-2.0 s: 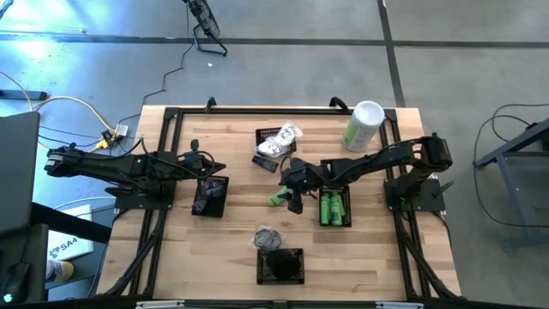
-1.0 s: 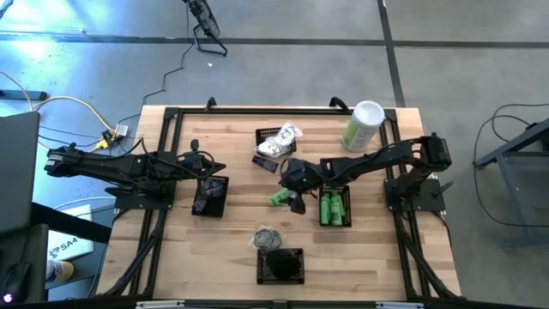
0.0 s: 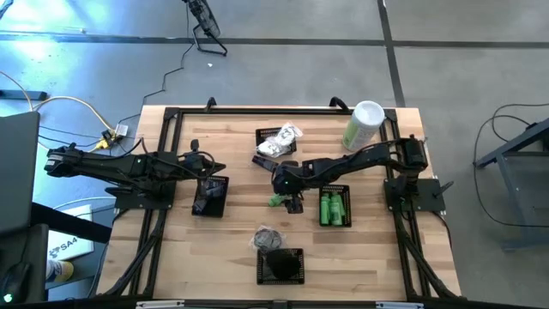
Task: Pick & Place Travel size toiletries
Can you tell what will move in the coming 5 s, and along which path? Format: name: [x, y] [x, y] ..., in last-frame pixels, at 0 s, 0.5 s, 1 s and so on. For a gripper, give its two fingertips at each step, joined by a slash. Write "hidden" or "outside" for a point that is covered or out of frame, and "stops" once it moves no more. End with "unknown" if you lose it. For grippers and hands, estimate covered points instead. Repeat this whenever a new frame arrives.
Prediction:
small green bottle: [279, 197] [279, 197] [279, 199] [278, 198] [277, 196] [283, 193] [301, 185] [316, 185] [329, 193] [332, 197] [331, 197]
robot's right gripper: [282, 202]/[280, 186] [282, 201]/[280, 185] [282, 203]/[281, 187] [282, 202]/[281, 191] [281, 201]/[280, 191] [279, 199]/[279, 190] [290, 191]/[293, 183] [327, 187]/[332, 180] [337, 196]/[344, 189] [336, 202]/[343, 196] [334, 205]/[344, 195]

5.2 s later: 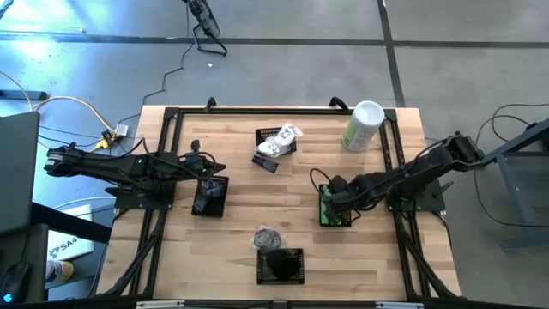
robot's right gripper: [334, 205]/[344, 195] [333, 212]/[339, 204] [332, 218]/[336, 212] [301, 197]/[302, 192] [289, 179]/[291, 175] [289, 174]/[291, 170] [297, 174]/[297, 174] [303, 172]/[303, 172] [315, 170]/[315, 170] [321, 167]/[321, 167] [327, 165]/[327, 165]

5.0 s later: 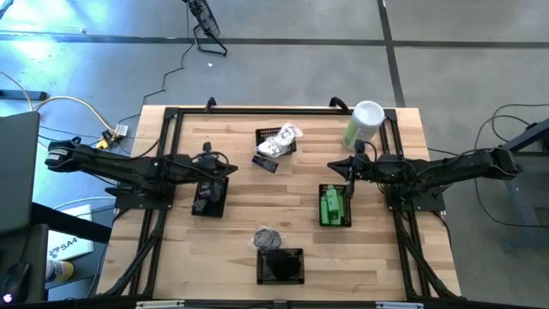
robot's left gripper: [238, 168]/[238, 168] [248, 172]/[248, 172] [246, 169]/[246, 169] [255, 164]/[255, 164] [269, 166]/[269, 166] [278, 170]/[278, 170] [283, 160]/[283, 161] [280, 151]/[280, 151] [281, 148]/[281, 149] [285, 156]/[285, 156] [262, 152]/[262, 152]

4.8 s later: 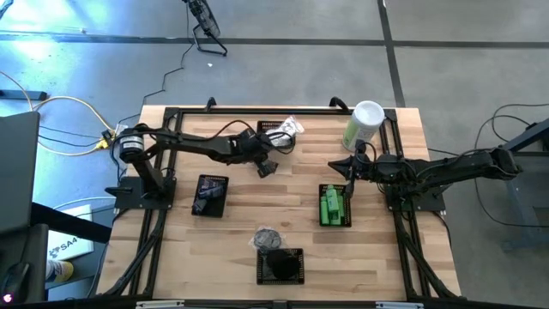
robot's left gripper: [268, 151]/[269, 152] [259, 153]/[259, 153] [256, 155]/[256, 155] [260, 164]/[260, 164] [262, 162]/[262, 162] [263, 161]/[263, 161] [261, 159]/[264, 164] [261, 160]/[267, 171] [261, 165]/[268, 175] [260, 167]/[269, 174] [267, 170]/[276, 177]

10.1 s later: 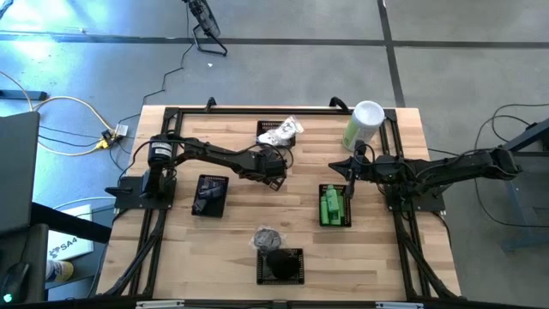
robot's left gripper: [262, 169]/[268, 174] [260, 170]/[265, 174] [257, 169]/[262, 174] [242, 170]/[247, 175] [211, 195]/[217, 201] [198, 208]/[204, 214] [200, 210]/[206, 215] [198, 207]/[207, 215] [211, 204]/[214, 207] [235, 210]/[236, 210] [254, 212]/[254, 212]

